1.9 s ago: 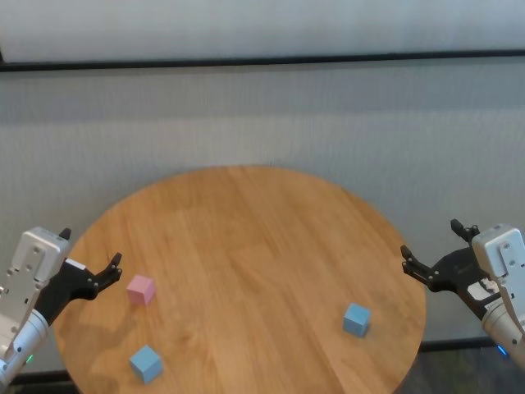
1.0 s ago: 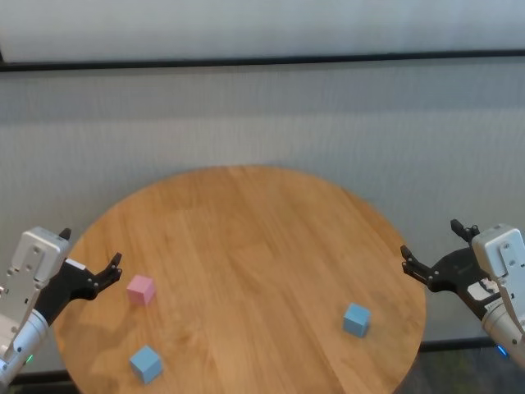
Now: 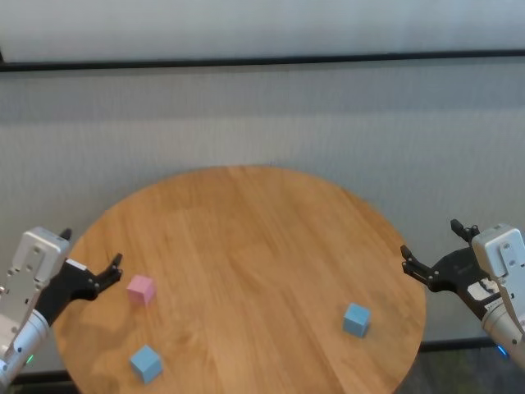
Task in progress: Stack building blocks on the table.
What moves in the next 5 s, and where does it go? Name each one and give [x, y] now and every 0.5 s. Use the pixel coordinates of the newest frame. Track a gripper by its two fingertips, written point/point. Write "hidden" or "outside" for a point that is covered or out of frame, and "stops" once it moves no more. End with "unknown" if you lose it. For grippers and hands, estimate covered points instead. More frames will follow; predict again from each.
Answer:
robot's left gripper: [74, 235]/[120, 261] [84, 269]/[124, 300] [116, 311]/[148, 349] [145, 334]/[172, 375] [146, 334]/[176, 372] [141, 333]/[173, 369] [132, 329]/[165, 362] [126, 326]/[160, 358] [123, 327]/[157, 356] [122, 327]/[155, 355] [126, 329]/[154, 353]

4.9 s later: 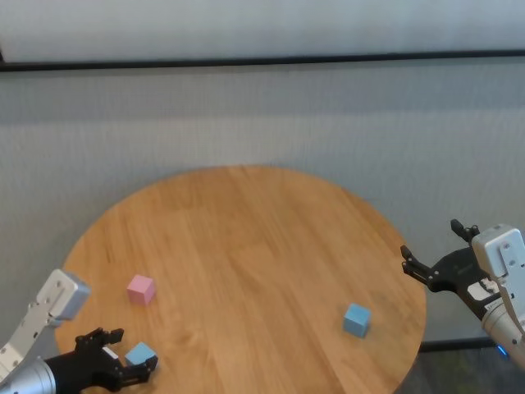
blue cube: [141, 360] [136, 355] [134, 352] [136, 350] [156, 329] [182, 314] [209, 309] [223, 312] [229, 307] [235, 305] [236, 307]
robot's left gripper: [125, 329]/[154, 353] [130, 333]/[150, 349] [132, 335]/[146, 346] [138, 329]/[151, 341] [158, 308]/[171, 321] [187, 293]/[199, 307] [214, 293]/[226, 308] [228, 295]/[239, 310] [233, 289]/[243, 304] [240, 289]/[249, 303] [241, 290]/[252, 306]

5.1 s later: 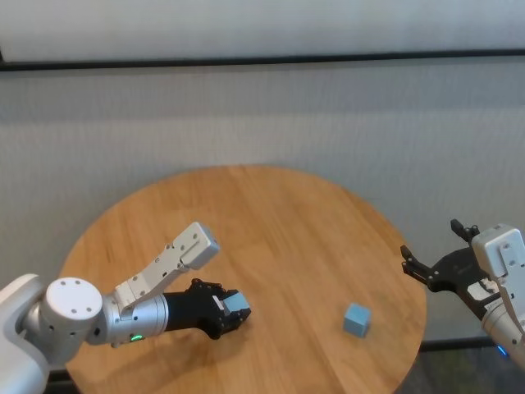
robot's left gripper: [240, 289]/[252, 307] [242, 281]/[261, 311] [216, 223]/[247, 255] [137, 163]/[181, 185] [126, 158]/[172, 179] [129, 160]/[175, 181] stops
robot's right gripper: [404, 248]/[449, 225] [404, 248]/[449, 225] [404, 248]/[449, 225] [402, 248]/[448, 225] [382, 275]/[424, 248] [358, 322]/[394, 289] [346, 326]/[379, 293] [343, 326]/[374, 294] [341, 323]/[372, 294] [340, 323]/[370, 296] [340, 326]/[370, 300]

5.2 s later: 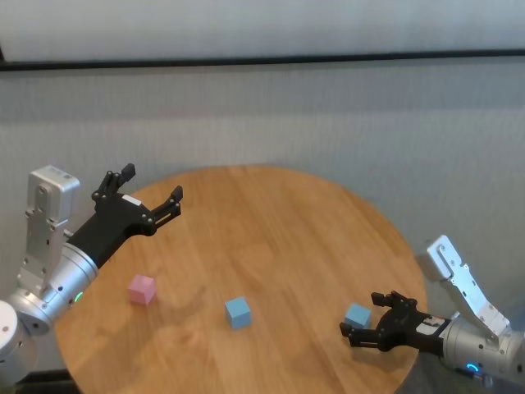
blue cube: [357, 319] [357, 319] [357, 319] [357, 319] [347, 311] [309, 295] [261, 295] [243, 306] [241, 302] stops
robot's right gripper: [340, 327]/[369, 301] [339, 329]/[368, 301] [340, 327]/[366, 302] [345, 322]/[362, 306] [338, 313]/[349, 302] [290, 297]/[302, 285] [246, 303]/[258, 290] [232, 309]/[244, 297] [230, 305]/[243, 294] stops

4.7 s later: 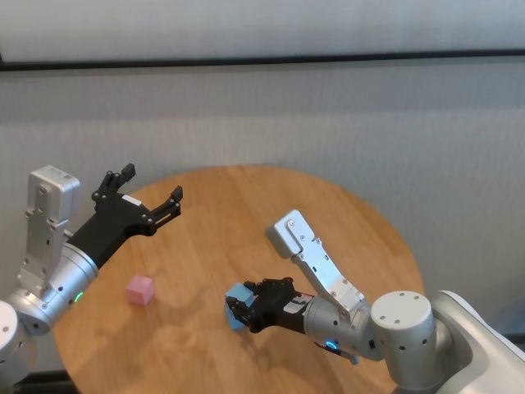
robot's left gripper: [132, 161]/[177, 182] [132, 161]/[177, 182] [132, 161]/[177, 182] [132, 161]/[177, 182] [132, 161]/[177, 182] [132, 161]/[177, 182] [132, 161]/[177, 182] [133, 162]/[178, 184] [132, 184]/[177, 203] [139, 228]/[184, 247] [140, 255]/[183, 276]
robot's right gripper: [228, 303]/[242, 292] [226, 306]/[240, 295] [225, 307]/[238, 296] [224, 306]/[238, 296] [221, 309]/[241, 293] [215, 309]/[246, 284] [230, 275]/[267, 249] [282, 233]/[322, 210] [299, 226]/[339, 204] [294, 228]/[335, 205] [293, 228]/[333, 205]

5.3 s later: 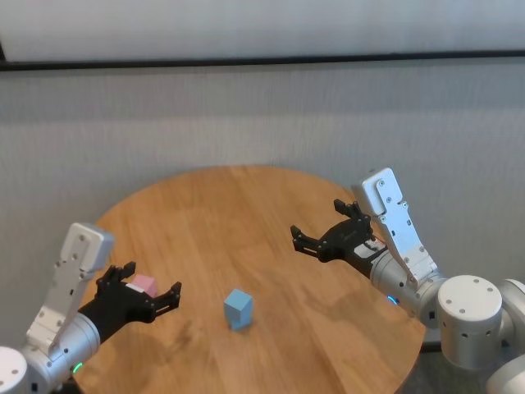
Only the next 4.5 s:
robot's left gripper: [132, 261]/[175, 280] [128, 263]/[170, 279] [126, 260]/[167, 276] [122, 265]/[162, 280] [122, 269]/[162, 284] [121, 271]/[161, 285] [119, 274]/[159, 288] [120, 275]/[158, 288] [125, 276]/[152, 286] [130, 275]/[147, 281]

